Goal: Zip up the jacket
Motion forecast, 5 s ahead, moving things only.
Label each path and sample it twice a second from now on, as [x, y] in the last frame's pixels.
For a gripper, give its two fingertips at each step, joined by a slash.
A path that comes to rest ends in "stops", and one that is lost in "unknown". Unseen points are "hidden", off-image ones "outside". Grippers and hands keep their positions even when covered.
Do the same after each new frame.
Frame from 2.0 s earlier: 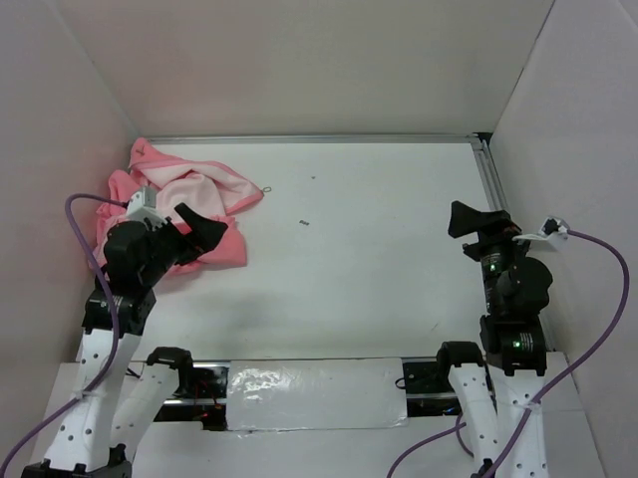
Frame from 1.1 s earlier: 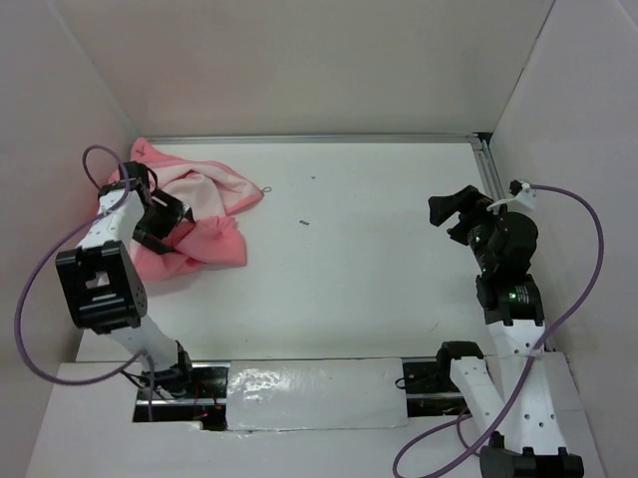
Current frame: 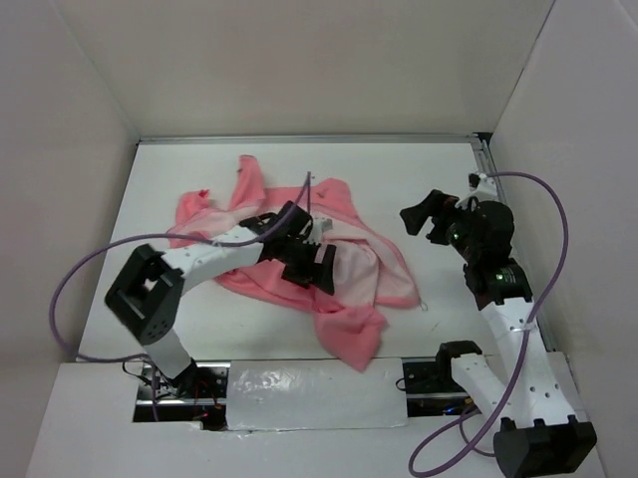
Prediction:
pink jacket: [304, 254] [322, 269] [320, 259] [323, 198] [334, 226] [327, 228] [327, 228] [327, 228] [333, 209] [354, 129] [334, 196]
robot's left gripper: [309, 285]/[331, 290] [243, 256]/[271, 244] [260, 240]/[260, 240] [239, 172]/[239, 172] [243, 288]/[271, 274] [241, 188]/[268, 174] [249, 181]/[273, 171] [267, 176]/[287, 170] [275, 161]/[275, 161] [199, 23]/[199, 23] outside
robot's right gripper: [403, 211]/[432, 217] [363, 235]/[393, 234] [374, 231]/[374, 231] [439, 143]/[439, 143] [428, 183]/[459, 198] [432, 172]/[465, 184] [428, 161]/[456, 169] [399, 169]/[426, 176] [413, 173]/[413, 173] [511, 50]/[511, 50] [592, 44]/[592, 44]

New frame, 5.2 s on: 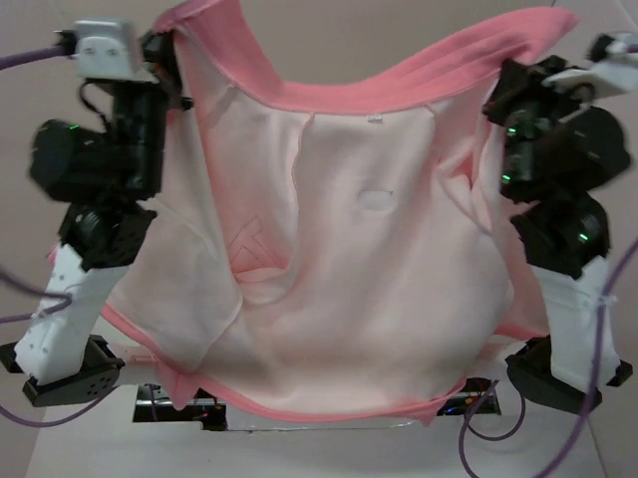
pink jacket: [324, 229] [320, 251] [325, 251] [324, 247] [319, 226] [317, 211] [317, 211] [317, 211] [317, 211] [313, 211] [296, 212]
robot's left gripper: [169, 23]/[169, 23] [247, 159]/[272, 156] [206, 200]/[233, 186] [250, 255]/[277, 244] [257, 212]/[280, 200] [219, 214]/[243, 198] [157, 221]/[173, 198] [183, 193]/[185, 191] [182, 165]/[182, 165] [225, 157]/[234, 154] [170, 191]/[192, 173]
robot's right gripper: [507, 60]/[507, 60] [373, 150]/[401, 159] [415, 178]/[444, 196] [375, 235]/[405, 245] [349, 213]/[376, 223] [369, 193]/[397, 208] [422, 213]/[445, 236] [445, 220]/[464, 246] [470, 207]/[487, 231] [471, 218]/[471, 218] [369, 193]/[369, 193]

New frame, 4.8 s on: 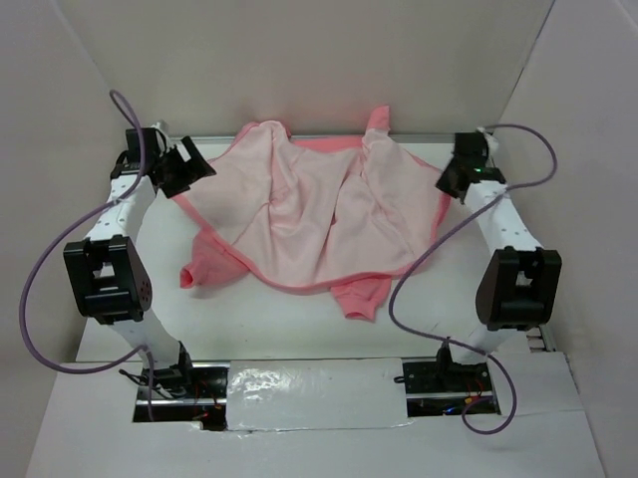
pink jacket: [309, 211] [293, 213] [292, 216] [294, 216] [296, 218] [305, 224] [309, 247] stops
robot's left gripper: [189, 186]/[213, 171] [166, 201]/[187, 181] [168, 213]/[187, 193] [181, 189]/[183, 187] [191, 172]/[191, 172] [304, 233]/[304, 233] [289, 327]/[317, 337] [280, 335]/[311, 340] [279, 338]/[305, 341] [303, 339]/[303, 339] [296, 303]/[296, 303]
robot's right gripper: [444, 187]/[444, 187] [324, 237]/[324, 237] [313, 272]/[333, 251] [320, 256]/[342, 236] [342, 249]/[371, 236] [368, 247]/[400, 248] [366, 255]/[398, 257] [365, 262]/[396, 266] [365, 264]/[396, 269] [364, 267]/[394, 270] [336, 264]/[364, 265]

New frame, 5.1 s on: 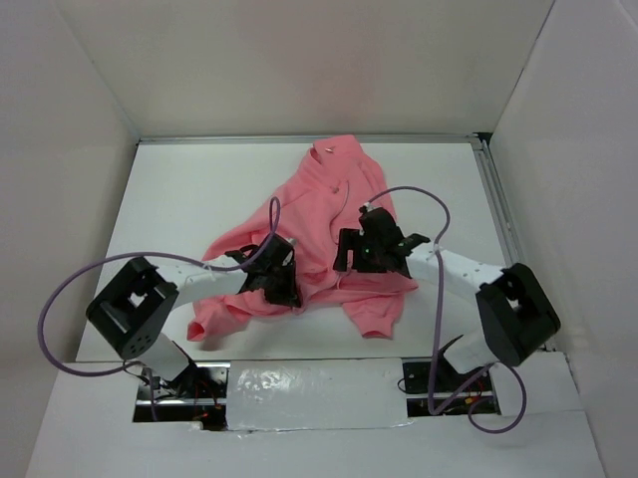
pink jacket: [313, 243] [314, 242] [314, 241] [316, 237] [333, 207] [326, 215] [324, 230] stops
robot's left gripper: [298, 303]/[298, 303] [303, 294]/[303, 294] [301, 294]/[301, 294] [298, 294]/[298, 294] [323, 242]/[323, 242] [306, 261]/[306, 261] [306, 282]/[306, 282] [308, 283]/[308, 283] stops
robot's right gripper: [335, 267]/[361, 268] [330, 272]/[343, 273] [339, 259]/[346, 262] [340, 250]/[340, 250] [395, 177]/[395, 177] [340, 237]/[340, 237] [330, 310]/[335, 306] [317, 311]/[337, 304] [332, 298]/[351, 299] [329, 291]/[347, 295] [337, 291]/[337, 291]

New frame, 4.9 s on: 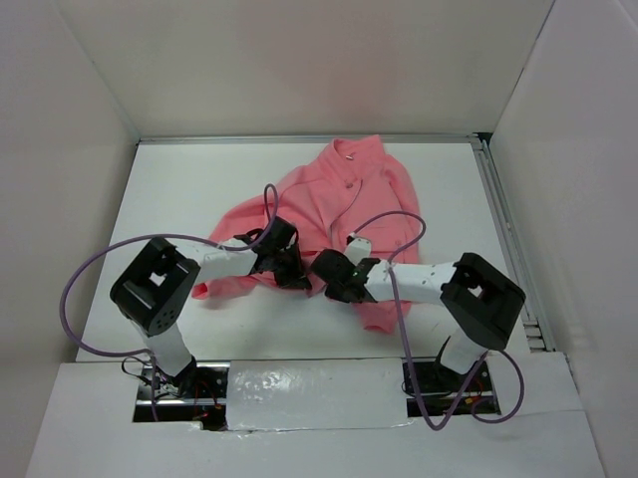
pink jacket: [324, 231] [325, 241] [323, 252] stops
robot's left gripper: [310, 287]/[310, 287] [318, 259]/[318, 259] [331, 258]/[331, 258] [294, 343]/[318, 350] [300, 312]/[326, 320] [305, 321]/[324, 330] [309, 321]/[328, 329] [321, 333]/[321, 333] [324, 280]/[324, 280] [328, 251]/[328, 251] [334, 257]/[334, 257]
robot's right gripper: [337, 291]/[337, 291] [346, 258]/[346, 258] [350, 255]/[350, 255] [362, 286]/[362, 286] [364, 298]/[364, 298] [364, 298]/[364, 298] [364, 297]/[364, 297] [364, 295]/[364, 295] [362, 268]/[362, 268] [349, 261]/[349, 261] [345, 260]/[345, 260]

